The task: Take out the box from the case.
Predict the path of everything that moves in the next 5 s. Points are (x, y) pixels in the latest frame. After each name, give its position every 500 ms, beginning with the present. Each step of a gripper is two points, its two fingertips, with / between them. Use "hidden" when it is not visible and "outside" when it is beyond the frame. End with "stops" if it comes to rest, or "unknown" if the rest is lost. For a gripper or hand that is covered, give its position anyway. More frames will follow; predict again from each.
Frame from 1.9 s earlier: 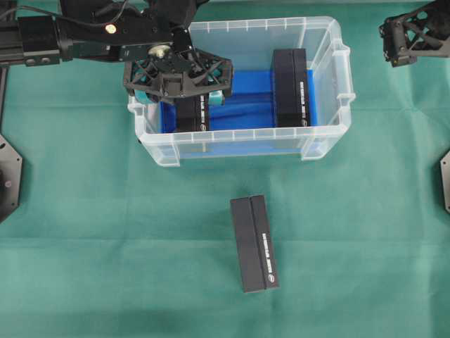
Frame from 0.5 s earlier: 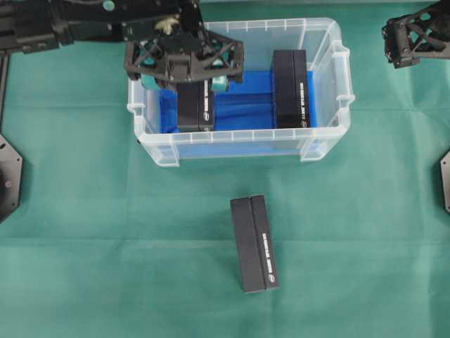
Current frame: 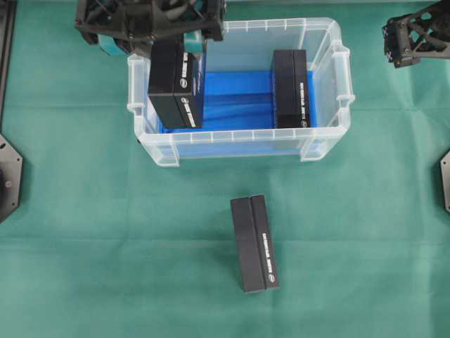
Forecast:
black rectangular box: (178, 74) (176, 84) (173, 95) (170, 114) (160, 166) (151, 218) (147, 239) (149, 239) (149, 245) (148, 250) (148, 256)
left gripper: (114, 46)/(193, 44) (110, 59)/(192, 57) (105, 71)/(190, 70) (103, 94)/(187, 93) (110, 156)/(181, 154) (116, 217)/(175, 215) (117, 241)/(172, 239) (123, 244)/(177, 245) (126, 247)/(173, 250) (126, 253)/(172, 258) (125, 259)/(172, 266)
right gripper: (389, 49)/(426, 45) (390, 50)/(427, 46) (390, 50)/(428, 46) (391, 51)/(428, 47) (391, 51)/(428, 47) (391, 51)/(428, 47) (391, 51)/(428, 47) (394, 52)/(432, 48) (405, 54)/(442, 50) stops

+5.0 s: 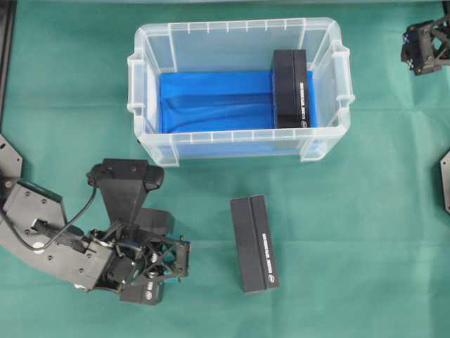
left gripper: (125, 259)/(172, 266) (118, 259)/(177, 268) (104, 248)/(160, 255) (86, 244)/(154, 251) (58, 247)/(121, 253) (22, 254)/(68, 259) (0, 229)/(37, 233) (4, 132)/(51, 134) (5, 80)/(51, 79) (5, 72)/(52, 70) (7, 74)/(54, 72)
right gripper: (406, 56)/(444, 51) (406, 56)/(444, 52) (406, 56)/(444, 52) (406, 56)/(444, 52) (408, 57)/(445, 52) (409, 57)/(446, 53) (411, 57)/(448, 53) (414, 58)/(449, 54) (414, 59)/(449, 55) (414, 59)/(449, 55) (390, 56)/(428, 52)

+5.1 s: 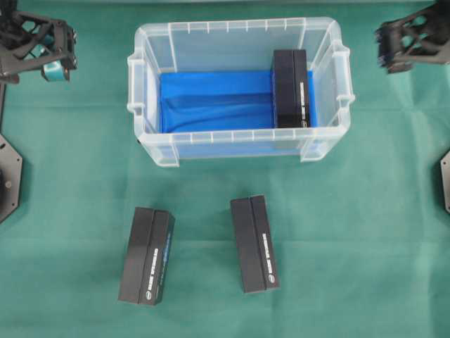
left gripper: (7, 75)/(55, 72) (14, 77)/(60, 73) stops
right gripper: (384, 55)/(423, 51) (310, 68)/(355, 63) (287, 68)/(335, 63) (268, 68)/(319, 63) (268, 68)/(319, 63) (267, 74)/(317, 70) (264, 80)/(314, 76) (262, 83)/(312, 80) (259, 85)/(310, 83) stops

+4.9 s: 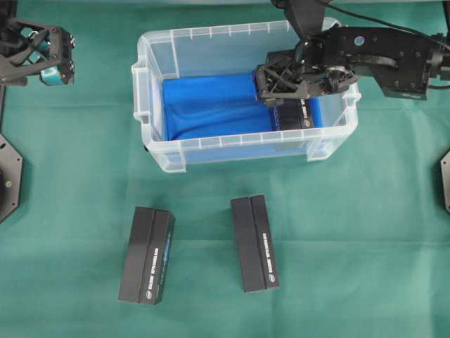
black rectangular box: (290, 92) (292, 89) (293, 87) (297, 82) (310, 68) (323, 54) (325, 53) (323, 65) (319, 100) (333, 163) (343, 208)
right gripper: (260, 87)/(308, 84) (259, 81)/(309, 77) (258, 74)/(310, 70) (260, 64)/(315, 61) (274, 43)/(331, 40) (287, 21)/(347, 19) (289, 19)/(350, 16) (285, 39)/(347, 35) (281, 92)/(346, 86) (297, 168)/(360, 163) (310, 219)/(370, 215)

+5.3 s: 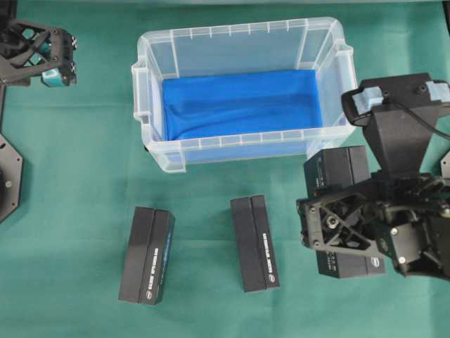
black rectangular box: (344, 211) (334, 228) (331, 231) (326, 234) (320, 237) (314, 241) stops
right gripper: (311, 223)/(371, 219) (301, 238)/(357, 234) (301, 236)/(353, 233) (299, 236)/(348, 234) (295, 239)/(342, 236) (291, 242)/(337, 239) (292, 237)/(342, 234) (294, 232)/(347, 229) (303, 228)/(360, 225) (349, 226)/(405, 223) (395, 203)/(446, 199)

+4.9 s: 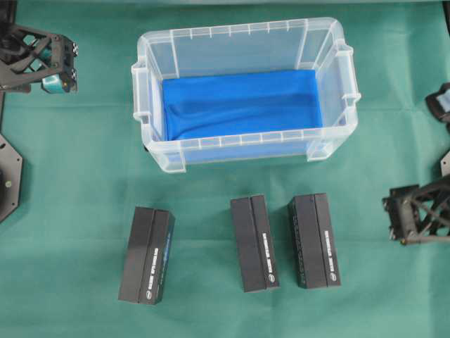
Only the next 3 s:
right gripper: (394, 218)/(446, 215) (401, 140)/(446, 135) (399, 101)/(440, 96) (396, 62)/(435, 58) (396, 54)/(434, 49) stops

